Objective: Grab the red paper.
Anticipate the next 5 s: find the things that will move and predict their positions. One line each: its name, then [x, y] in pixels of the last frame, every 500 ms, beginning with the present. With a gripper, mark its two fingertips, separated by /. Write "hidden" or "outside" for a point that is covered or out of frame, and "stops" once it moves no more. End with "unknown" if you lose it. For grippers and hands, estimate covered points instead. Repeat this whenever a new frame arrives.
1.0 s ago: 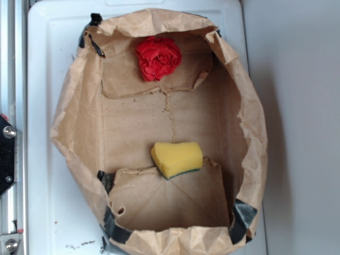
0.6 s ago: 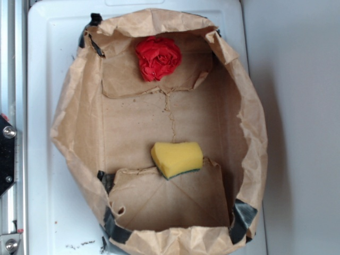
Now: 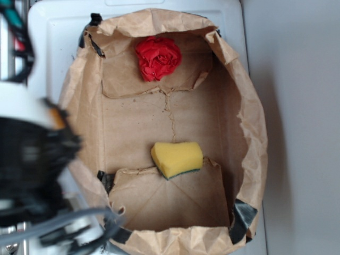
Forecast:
robot's right gripper: [67, 129]/[93, 201] [135, 111]/[179, 158] [164, 89]/[212, 127] [172, 64]/[225, 95] [160, 52]/[215, 79] [162, 48]/[217, 76] [162, 48]/[217, 76] [163, 57]/[216, 75] [167, 52]/[218, 63] [175, 42]/[226, 48] [167, 38]/[217, 43]

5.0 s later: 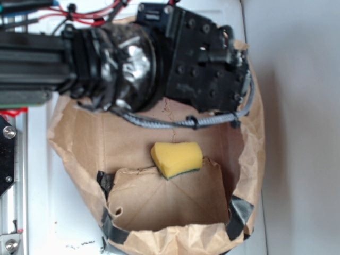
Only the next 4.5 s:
crumpled red paper: hidden hidden hidden hidden hidden hidden hidden hidden [156, 97] [159, 109]
robot's right gripper: [167, 38]/[217, 43] [155, 38]/[204, 43] [160, 33]/[208, 37] [167, 31]/[214, 31] [172, 33]/[207, 33] [176, 33]/[204, 35] [165, 35]/[190, 41] [155, 47]/[176, 65] [152, 69]/[161, 97] [154, 92]/[162, 123]

